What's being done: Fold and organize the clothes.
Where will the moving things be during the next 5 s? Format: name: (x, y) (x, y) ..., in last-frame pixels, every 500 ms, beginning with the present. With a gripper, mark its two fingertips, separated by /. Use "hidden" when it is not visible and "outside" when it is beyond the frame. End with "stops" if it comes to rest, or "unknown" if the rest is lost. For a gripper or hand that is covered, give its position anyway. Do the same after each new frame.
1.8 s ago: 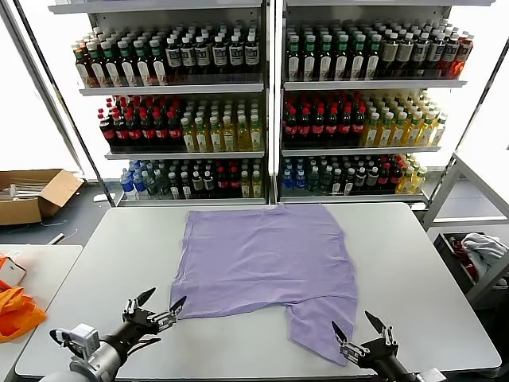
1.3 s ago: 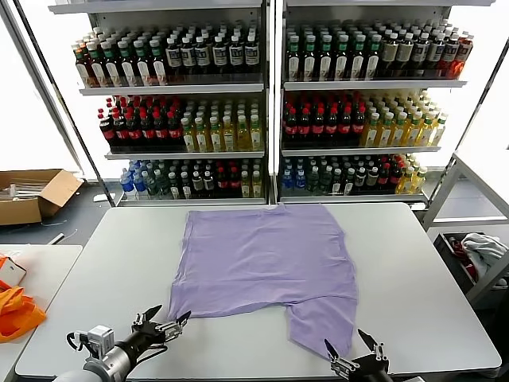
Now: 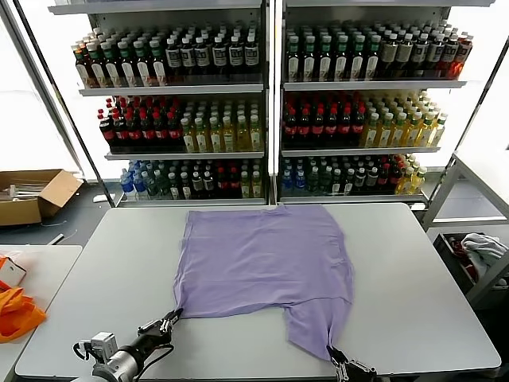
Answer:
purple T-shirt: (270, 265) (265, 273) (258, 286) (259, 277) (259, 269) (260, 262) (260, 260) (260, 260) (260, 260) (257, 265) (250, 281)
robot's left gripper: (182, 313)/(183, 313) (168, 314)/(170, 314) (152, 315)/(154, 316) (158, 293)/(159, 293) (166, 265)/(168, 265) (177, 255)/(180, 255) (160, 261)/(179, 260) (161, 278)/(183, 277) (172, 280)/(178, 279) (169, 289)/(171, 289) (156, 316)/(158, 316)
robot's right gripper: (327, 349)/(325, 350) (327, 370)/(325, 371) (328, 360)/(325, 361) (332, 304)/(329, 304) (339, 267)/(336, 267) (336, 256)/(329, 256) (349, 262)/(325, 263) (356, 295)/(327, 296) (339, 307)/(328, 307) (332, 310)/(330, 311) (335, 323)/(333, 323)

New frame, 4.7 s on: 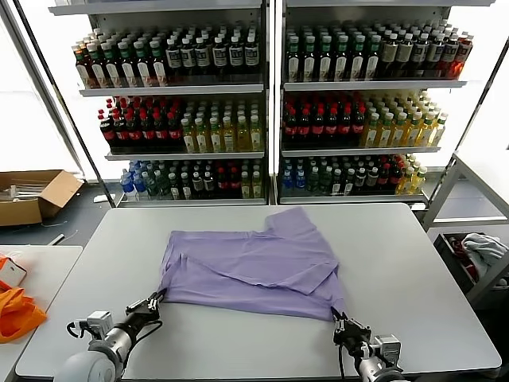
purple T-shirt: (255, 268) (246, 289) (239, 294) (239, 294) (239, 294) (239, 294) (239, 294) (239, 293) (241, 288) (240, 294) (238, 302)
robot's left gripper: (165, 298)/(167, 298) (147, 327)/(149, 327) (112, 321)/(134, 322) (115, 281)/(145, 285) (134, 255)/(161, 258) (140, 251)/(165, 254) (150, 261)/(165, 263) (161, 260)/(163, 260) (159, 248)/(161, 248) (157, 248)/(158, 248) (159, 263)/(160, 263)
robot's right gripper: (334, 315)/(331, 315) (337, 325)/(330, 326) (352, 299)/(326, 306) (336, 253)/(307, 259) (309, 222)/(284, 226) (297, 219)/(273, 223) (289, 226)/(271, 229) (283, 222)/(279, 222) (288, 211)/(287, 211) (299, 231)/(297, 231) (308, 269)/(306, 269)

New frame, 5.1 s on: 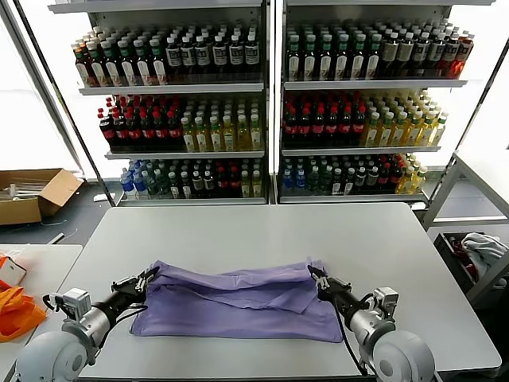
purple T-shirt: (238, 303) (242, 307) (245, 312) (248, 312) (248, 312) (248, 312) (244, 312) (190, 308) (170, 306) (183, 307) (195, 309)
robot's left gripper: (158, 267)/(160, 267) (151, 284)/(152, 284) (148, 301)/(150, 302) (132, 305)/(147, 308) (119, 312)/(152, 313) (139, 323)/(156, 322) (148, 317)/(150, 317) (80, 292)/(82, 292) (100, 263)/(102, 263) (162, 266)/(165, 266) (201, 279)/(203, 280)
robot's right gripper: (311, 275)/(309, 275) (323, 295)/(321, 295) (326, 311)/(324, 311) (337, 302)/(322, 303) (366, 282)/(335, 285) (371, 276)/(339, 279) (372, 273)/(340, 275) (370, 270)/(339, 273) stops

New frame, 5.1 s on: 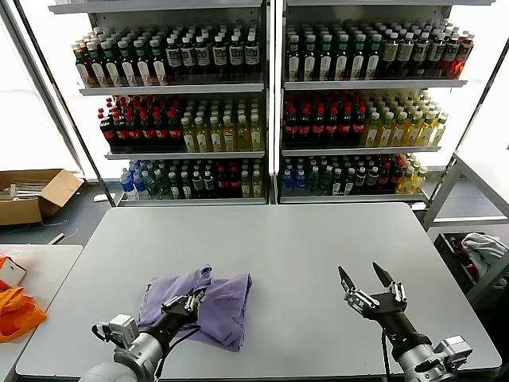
purple T-shirt: (197, 309) (200, 310) (203, 311) (203, 311) (205, 311) (207, 311) (166, 301) (128, 284) (154, 275) (185, 277) (218, 281)
robot's left gripper: (207, 283)/(209, 283) (230, 299)/(232, 299) (224, 288)/(240, 287) (154, 277)/(182, 273) (147, 297)/(173, 291) (165, 305)/(175, 303) (141, 293)/(143, 293) (63, 257)/(65, 257) (155, 257)/(157, 258) (244, 273)/(250, 272) (272, 271)/(294, 266)
robot's right gripper: (369, 266)/(337, 270) (362, 264)/(330, 267) (354, 260)/(322, 264) (352, 263)/(320, 267) (355, 268)/(322, 272) (362, 269)/(330, 272) (357, 266)/(325, 270) (354, 268)/(322, 272) (360, 268)/(327, 272) (365, 276)/(331, 279) (355, 278)/(323, 279)

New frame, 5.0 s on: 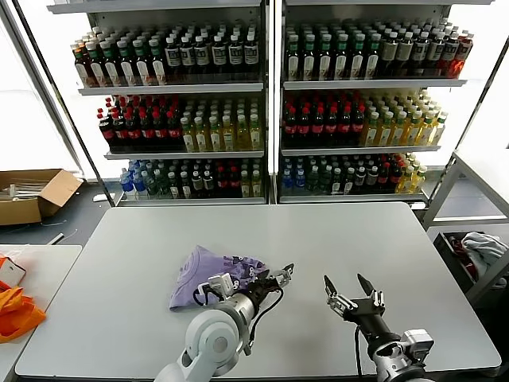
purple T-shirt: (218, 281) (218, 281) (218, 281) (223, 283) (249, 289) (266, 290) stops
robot's left gripper: (272, 271)/(294, 266) (201, 236)/(228, 230) (158, 222)/(187, 215) (149, 221)/(178, 213) (151, 224)/(180, 216) (154, 228)/(183, 219) (154, 232)/(183, 224) (150, 238)/(179, 229) (152, 243)/(180, 234) (157, 247)/(185, 238) (155, 248)/(184, 239)
robot's right gripper: (355, 278)/(323, 279) (311, 278)/(282, 280) (264, 284)/(243, 287) (256, 293)/(251, 294) (292, 292)/(289, 294) (317, 276)/(301, 283) (289, 260)/(260, 268) (271, 266)/(242, 273) (274, 259)/(244, 266) (293, 271)/(262, 275) (300, 272)/(269, 274)

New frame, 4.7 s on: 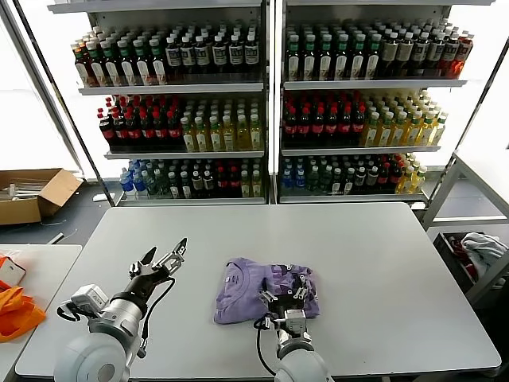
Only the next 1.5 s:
robot's left gripper: (158, 247)/(186, 238) (150, 248)/(179, 239) (129, 247)/(160, 241) (121, 252)/(154, 249)
robot's right gripper: (294, 278)/(264, 281) (312, 261)/(279, 262) (355, 264)/(319, 266) (369, 275)/(333, 280)

